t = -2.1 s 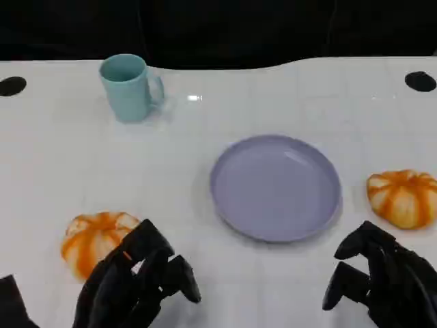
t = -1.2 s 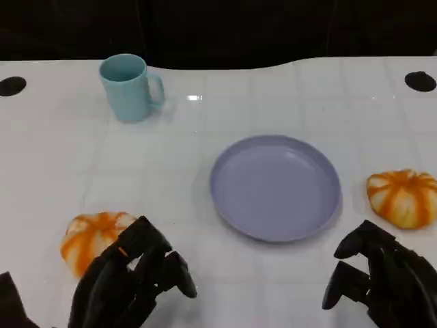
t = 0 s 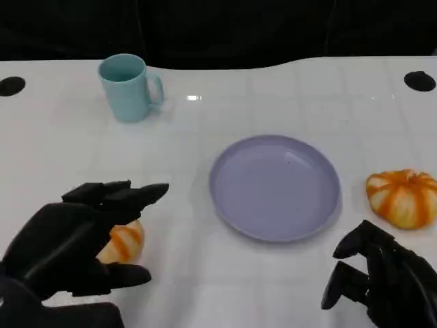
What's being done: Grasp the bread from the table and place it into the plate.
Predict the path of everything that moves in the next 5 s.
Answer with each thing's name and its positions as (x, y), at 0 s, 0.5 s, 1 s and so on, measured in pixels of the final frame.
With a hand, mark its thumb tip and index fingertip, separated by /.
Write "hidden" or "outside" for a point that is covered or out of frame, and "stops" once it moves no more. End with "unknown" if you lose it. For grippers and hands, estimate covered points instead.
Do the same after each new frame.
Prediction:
orange striped bread roll: (102, 246) (102, 246) (102, 246) (103, 245) (106, 242) (108, 239) (120, 224) (146, 191) (174, 165) (206, 155) (235, 162)
left robot hand: (150, 277)/(169, 186) (125, 278)/(149, 190) (115, 273)/(140, 200) (112, 268)/(137, 210) (112, 263)/(135, 212) (113, 257)/(133, 214) (123, 241)/(142, 201) (147, 209)/(167, 169) (174, 184)/(195, 144) (206, 175)/(228, 136) (235, 181)/(258, 143)

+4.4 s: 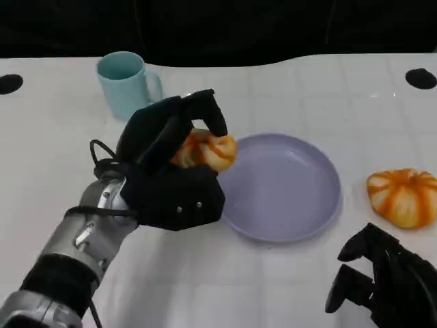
orange striped bread roll: (201, 154) (229, 160) (257, 167) (264, 175) (269, 189) stops
left robot hand: (201, 174)/(223, 135) (229, 180)/(252, 141) (257, 186)/(281, 148) (266, 192)/(294, 155) (271, 194)/(296, 136) (269, 195)/(291, 128) (266, 194)/(284, 123) (255, 197)/(273, 133) (240, 202)/(259, 154) (225, 207)/(246, 176) (216, 248)/(211, 212)

